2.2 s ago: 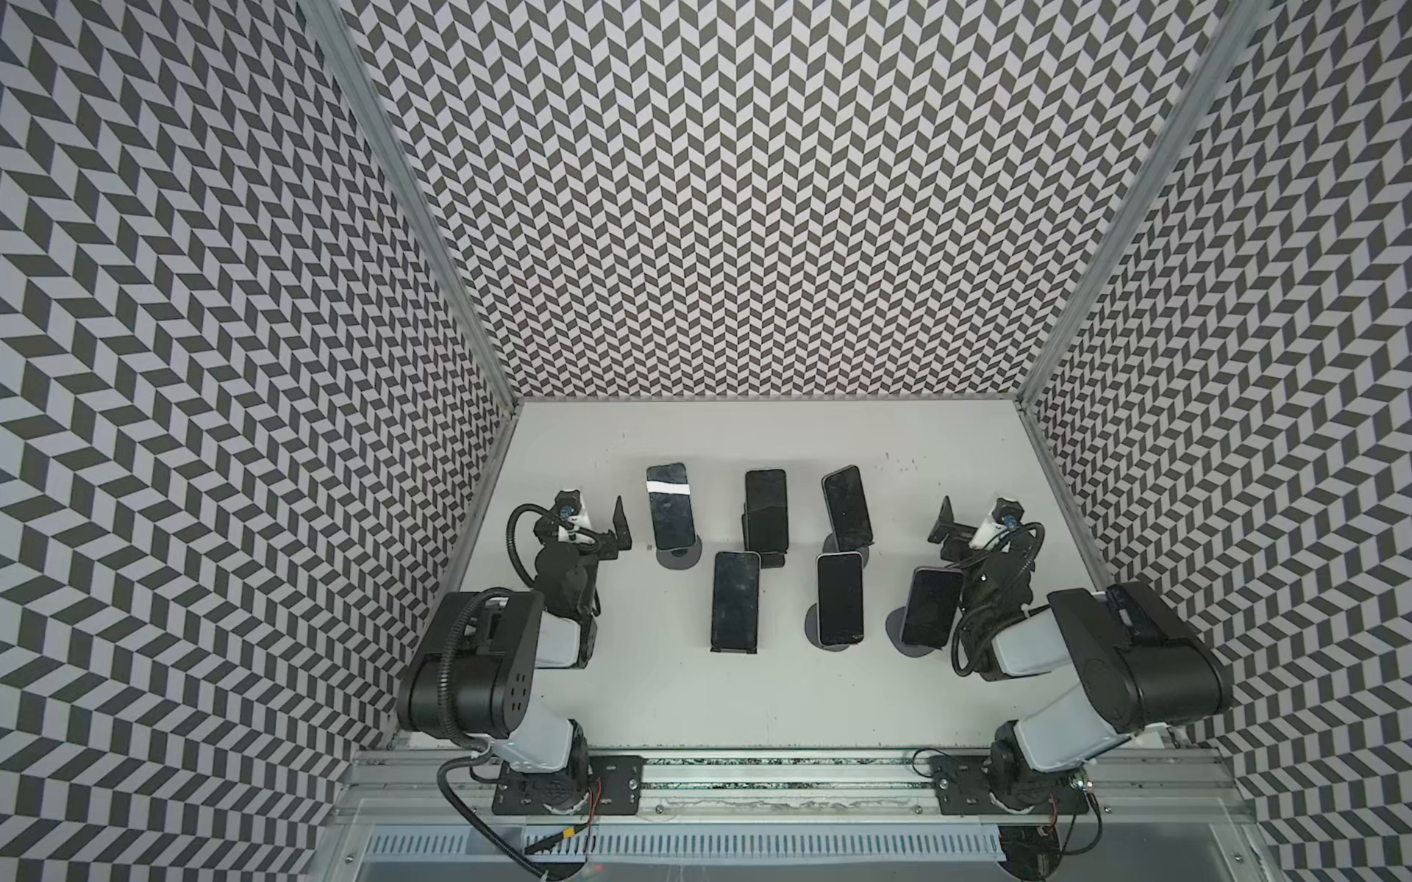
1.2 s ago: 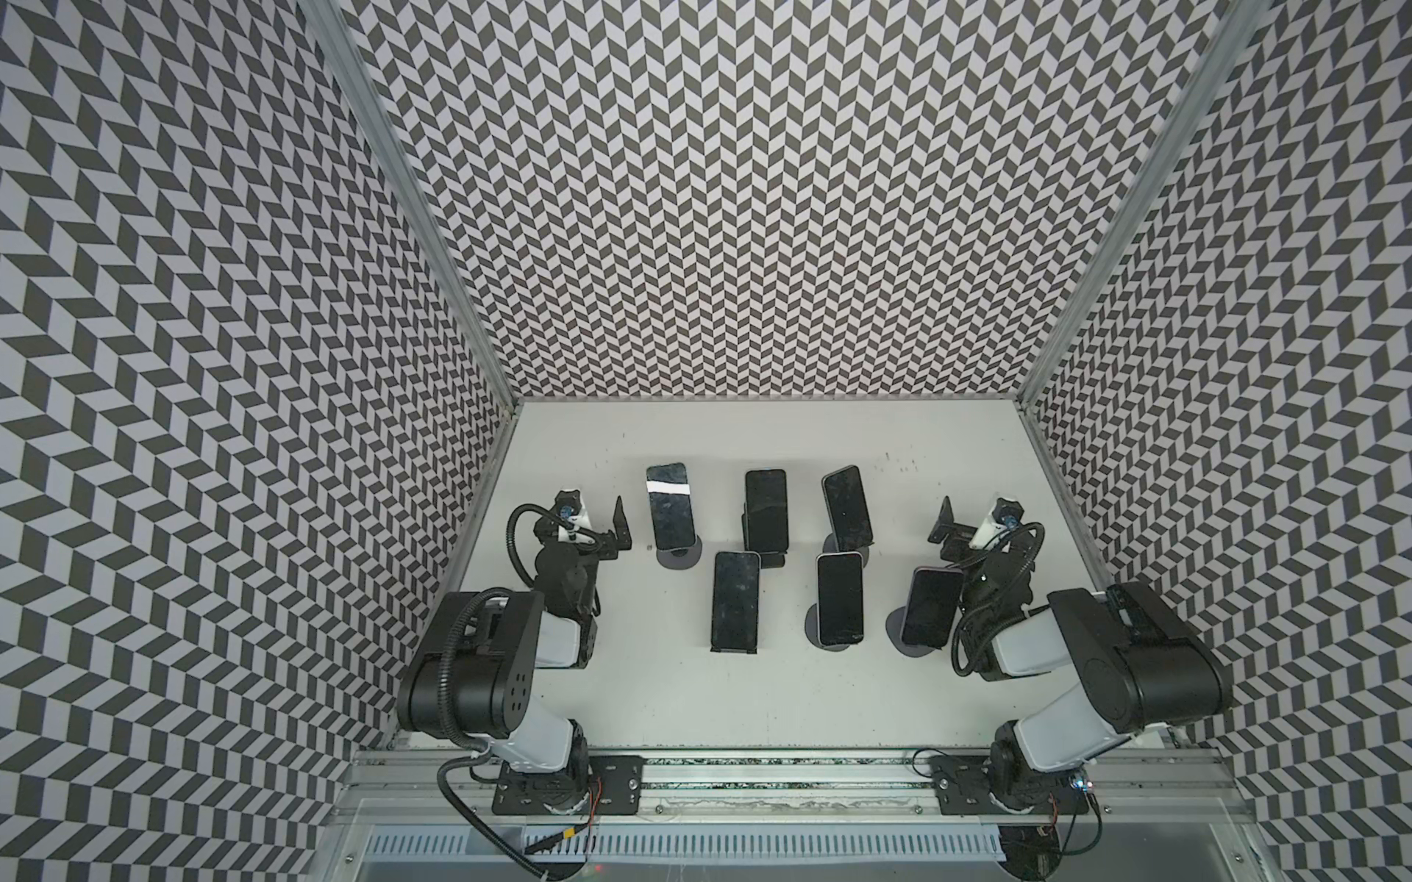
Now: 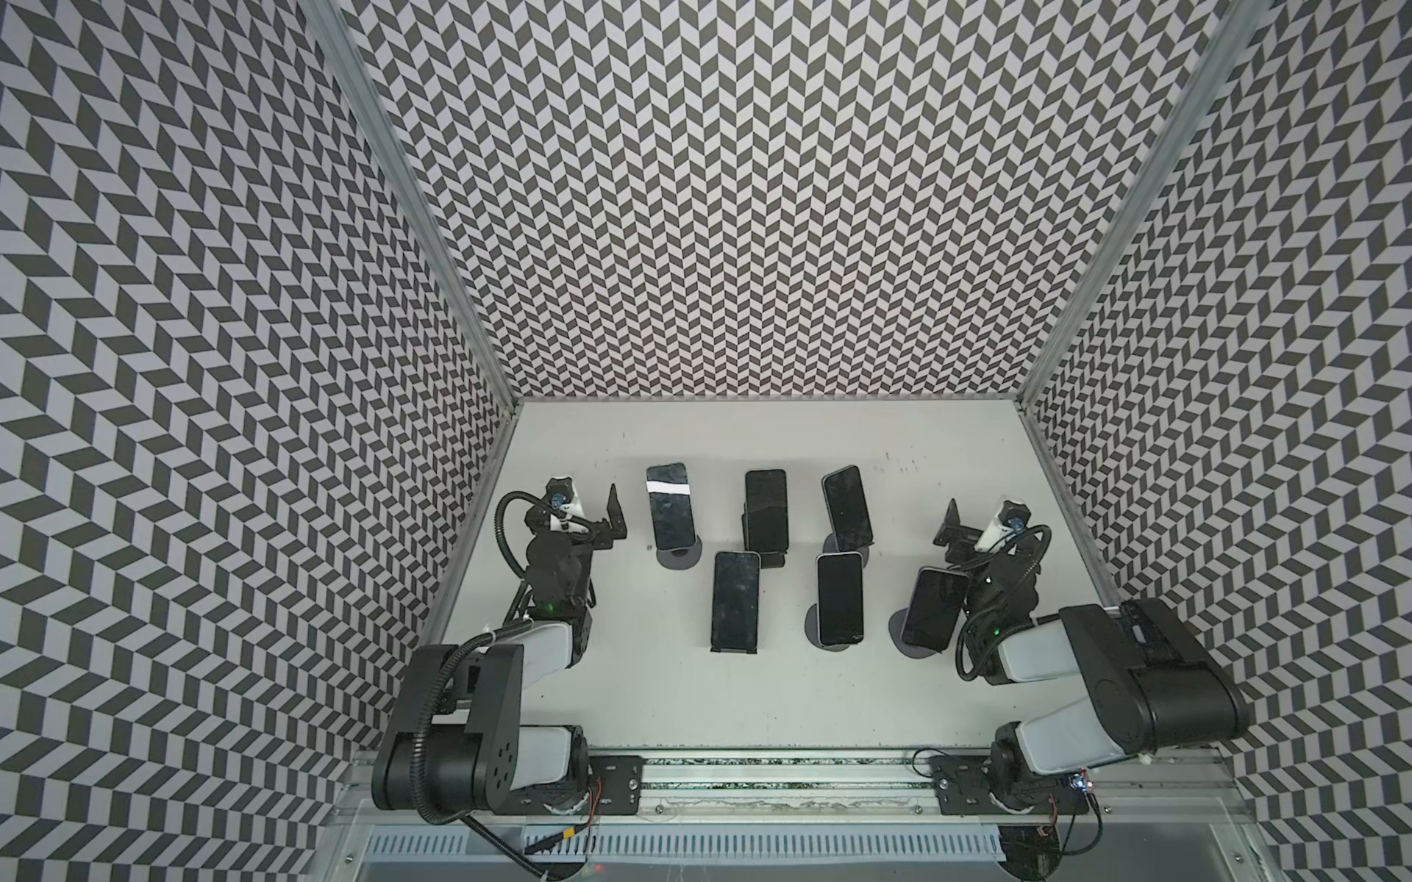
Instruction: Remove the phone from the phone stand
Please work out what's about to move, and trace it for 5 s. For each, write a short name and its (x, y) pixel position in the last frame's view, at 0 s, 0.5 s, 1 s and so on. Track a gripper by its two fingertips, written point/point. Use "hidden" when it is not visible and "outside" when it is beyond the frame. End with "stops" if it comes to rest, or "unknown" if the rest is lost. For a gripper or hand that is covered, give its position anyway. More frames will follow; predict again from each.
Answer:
robot's left gripper: (555, 491)/(613, 487) (554, 484)/(612, 480) (551, 451)/(612, 448) (558, 410)/(620, 408) (680, 407)/(738, 417) (777, 493)/(834, 523) (771, 545)/(816, 591) (791, 553)/(832, 618) (817, 564)/(852, 634) (832, 568)/(865, 637) (838, 570)/(868, 642)
robot's right gripper: (952, 501)/(1010, 516) (961, 485)/(1019, 504) (979, 449)/(1038, 472) (991, 376)/(1051, 403) (949, 401)/(999, 423) (940, 488)/(991, 502) (922, 557)/(974, 577) (896, 581)/(949, 597) (916, 597)/(969, 613) (924, 593)/(982, 610) (930, 586)/(989, 604)

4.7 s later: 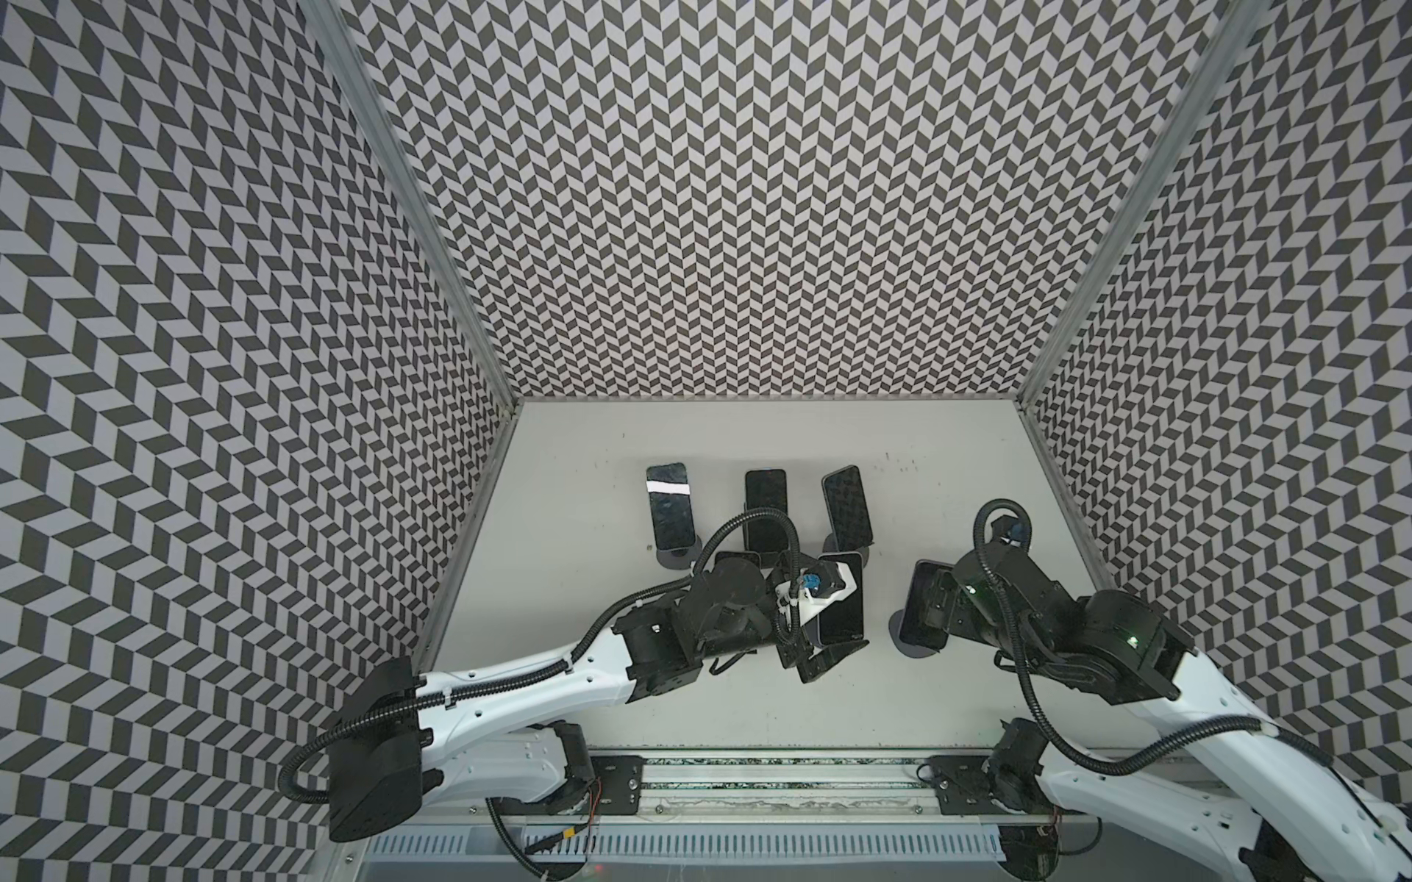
robot's right gripper: (927, 589)/(985, 606) (931, 590)/(989, 607) (914, 588)/(972, 603) (911, 600)/(971, 613) (907, 593)/(967, 607) (908, 581)/(965, 598) stops

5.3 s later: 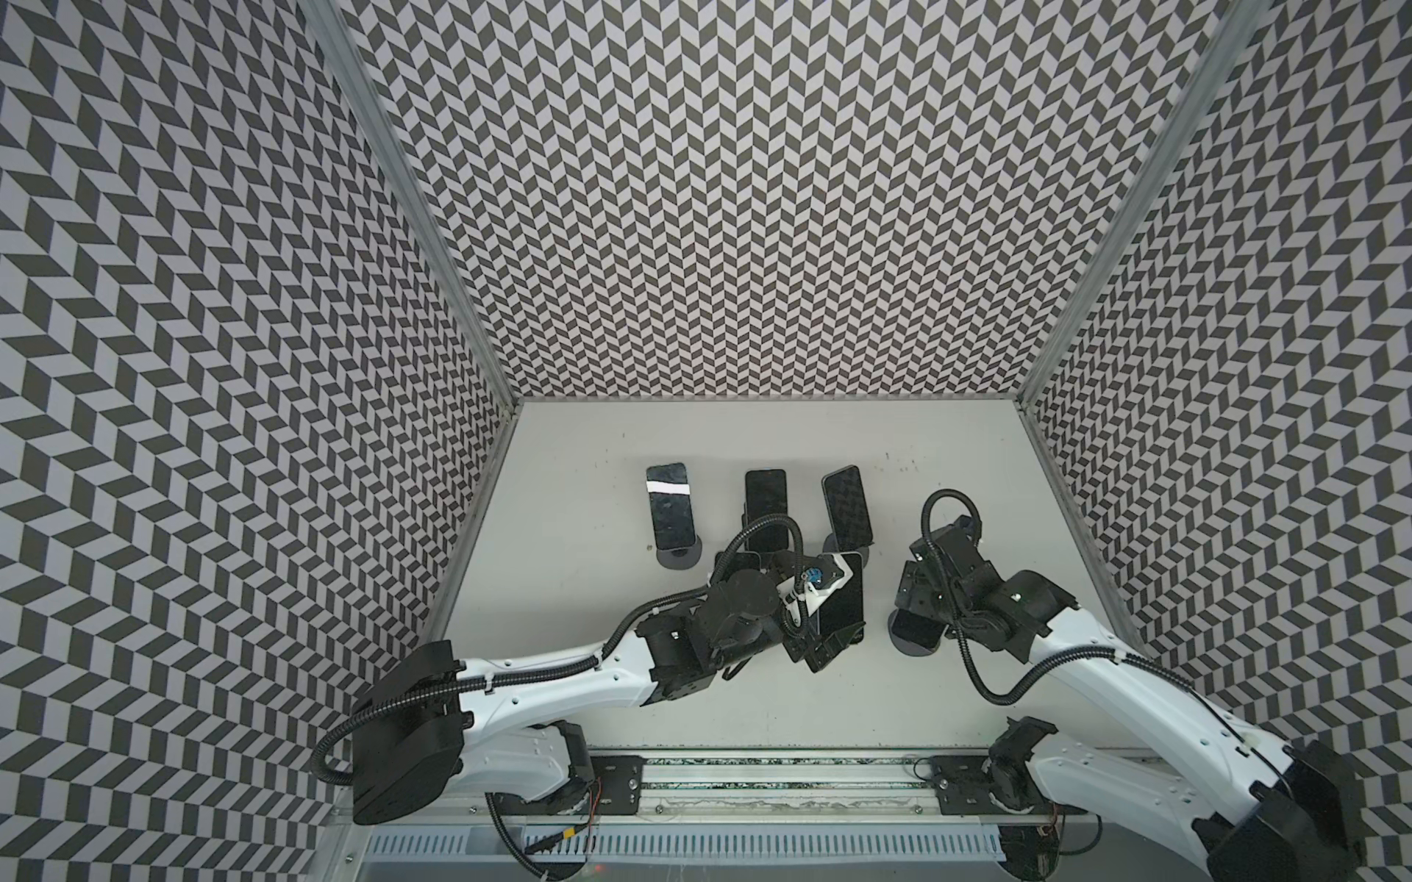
black smartphone: (922, 604) (921, 604) (921, 604) (920, 604) (922, 605) (931, 595) (935, 550) (941, 512) (945, 500) stops
robot's left gripper: (823, 563)/(863, 623) (817, 564)/(855, 626) (814, 562)/(851, 626) (811, 564)/(849, 627) (810, 566)/(848, 629) (810, 565)/(848, 629) (821, 534)/(862, 599) (815, 490)/(860, 548) (807, 485)/(851, 542) (831, 489)/(871, 546) (842, 499)/(881, 553)
robot's right gripper: (906, 581)/(960, 600) (905, 577)/(957, 601) (904, 571)/(955, 594) (910, 572)/(956, 593) (912, 574)/(957, 593) (921, 571)/(967, 589) (918, 520)/(968, 534) (938, 480)/(986, 492) (930, 476)/(974, 485) (920, 495)/(961, 501) (922, 476)/(962, 482)

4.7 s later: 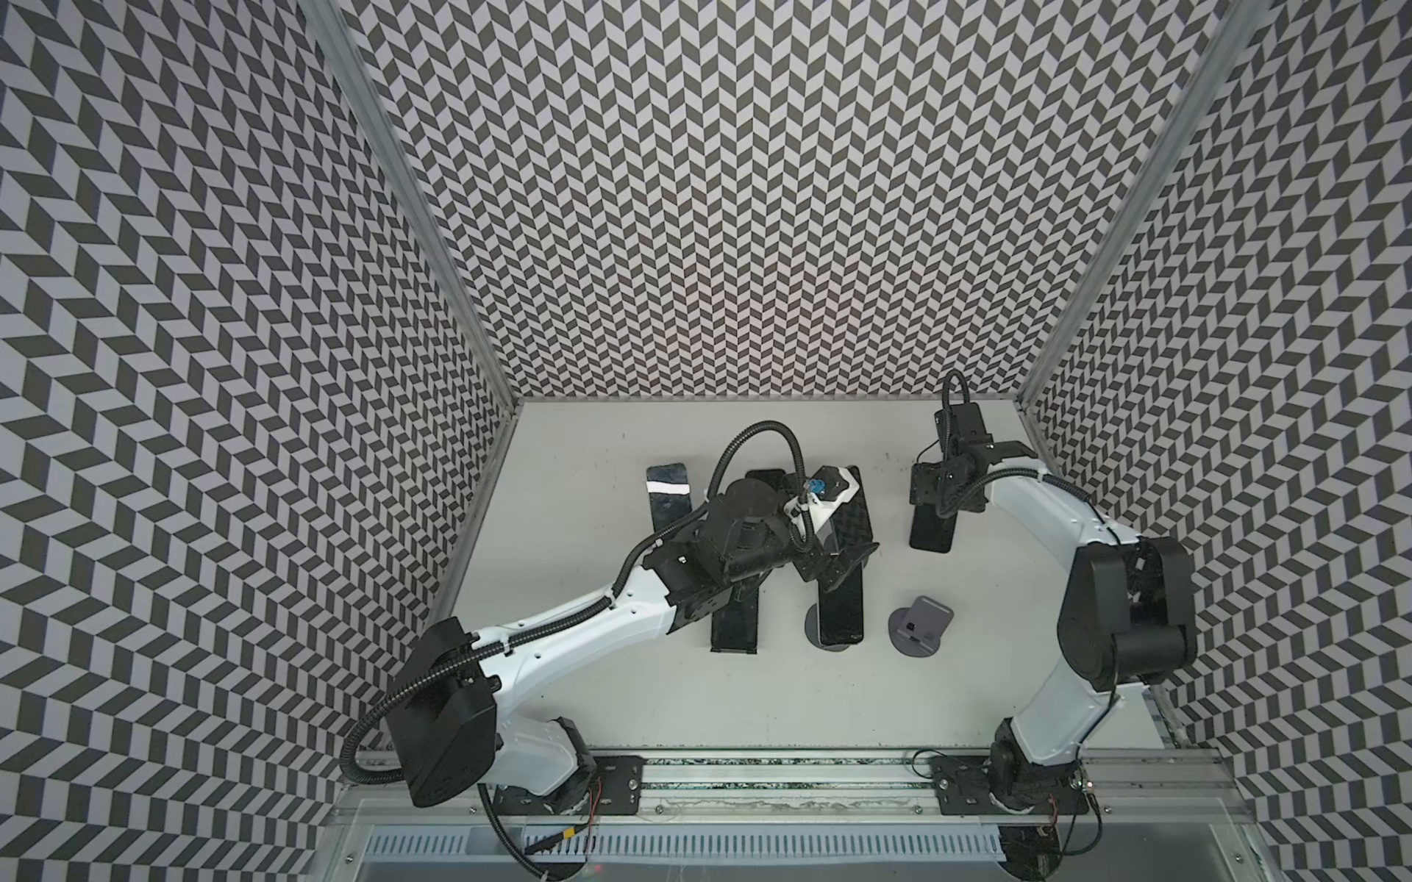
black smartphone: (935, 512) (934, 488) (914, 468) (894, 467) (887, 471) (886, 474) (885, 479) (882, 479) (874, 477) stops
robot's right gripper: (918, 492)/(959, 497) (918, 467)/(957, 471) (897, 445)/(932, 451) (868, 454)/(902, 458) (870, 451)/(905, 455) (867, 454)/(902, 458) (868, 462)/(902, 466) (864, 463)/(897, 468) (850, 462)/(883, 466) stops

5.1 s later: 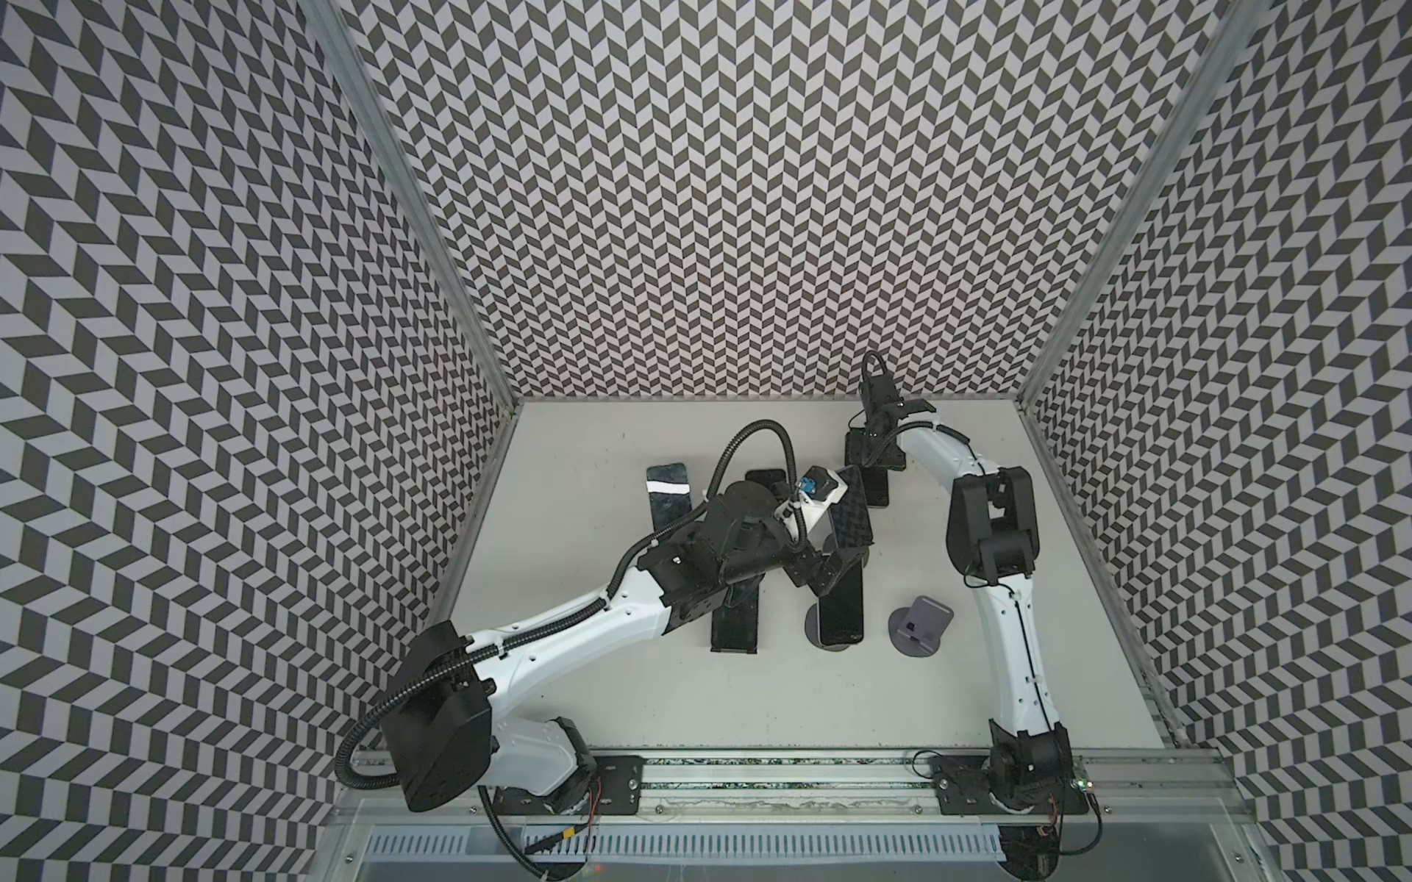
gray round-base phone stand: (920, 626) (920, 626) (920, 626) (920, 626) (920, 626) (920, 626) (920, 626) (920, 626) (920, 626) (924, 624) (960, 610)
robot's left gripper: (824, 501)/(865, 551) (820, 496)/(863, 546) (822, 499)/(864, 549) (823, 498)/(866, 549) (823, 483)/(864, 538) (817, 503)/(854, 567) (818, 520)/(852, 585) (814, 522)/(848, 588) (806, 521)/(842, 587) stops
robot's right gripper: (852, 460)/(885, 464) (852, 460)/(885, 464) (851, 459)/(886, 463) (851, 456)/(888, 461) (877, 457)/(922, 468) (882, 542)/(936, 557) (895, 571)/(950, 594) (899, 595)/(954, 622) (904, 603)/(951, 627) (911, 605)/(948, 623) (945, 589)/(981, 608)

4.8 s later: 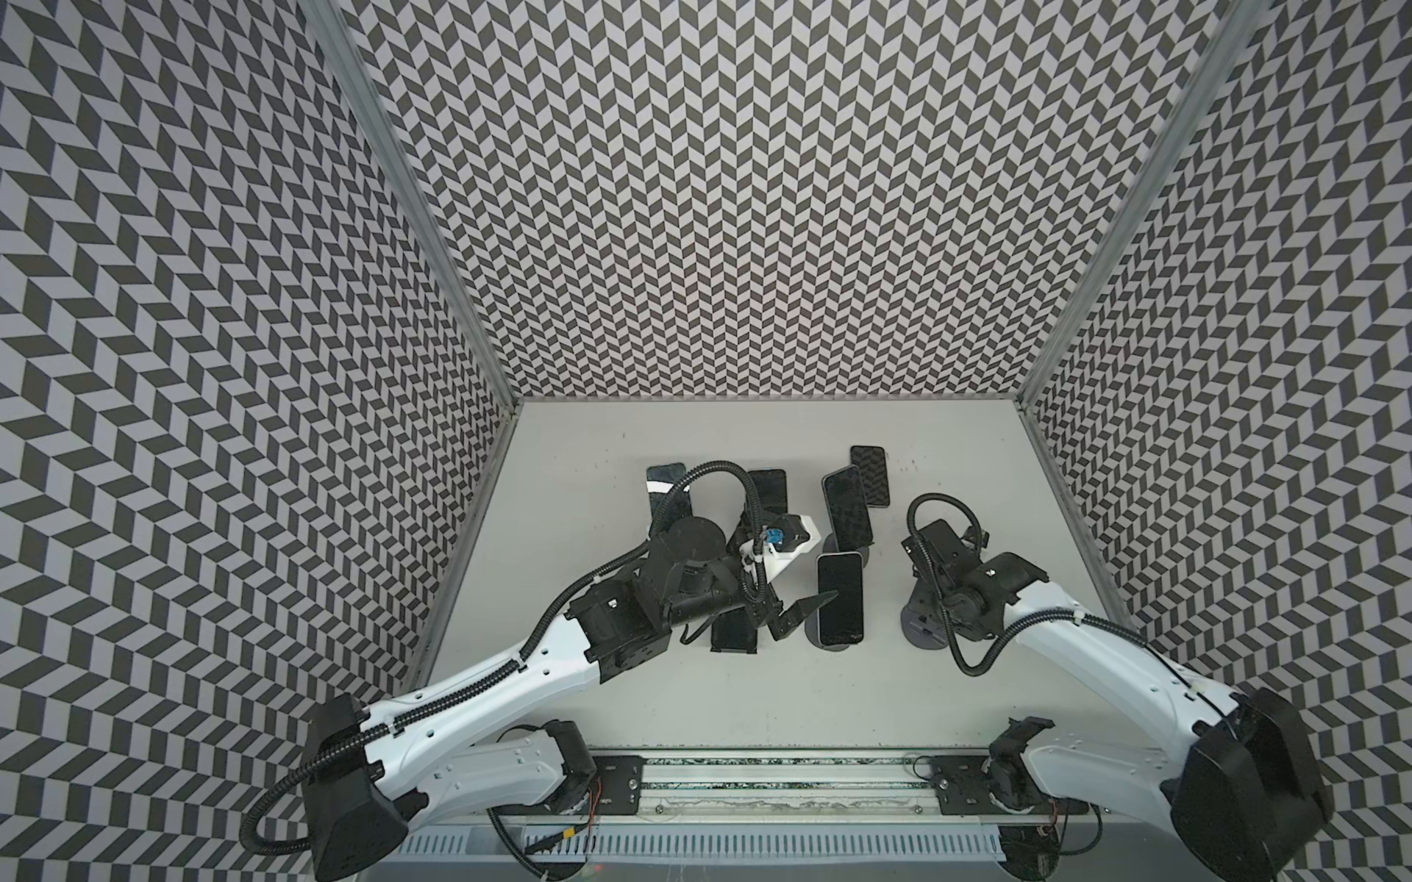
gray round-base phone stand: (931, 620) (1004, 595) (1037, 602) (1035, 606) stops
robot's left gripper: (801, 527)/(836, 594) (800, 526)/(835, 593) (800, 525)/(833, 594) (799, 524)/(833, 594) (798, 508)/(836, 576) (799, 468)/(851, 519) (766, 458)/(826, 488) (743, 475)/(803, 496) (764, 502)/(819, 528) (769, 498)/(823, 525) (777, 501)/(829, 530)
robot's right gripper: (924, 597)/(960, 615) (1000, 575)/(1034, 600) (1038, 578)/(1071, 607) (1027, 584)/(1068, 618) (1049, 524)/(1105, 571) (975, 486)/(1027, 513) (854, 482)/(906, 485) (834, 497)/(885, 489) (819, 509)/(868, 498) (822, 506)/(871, 493) (827, 500)/(876, 486)

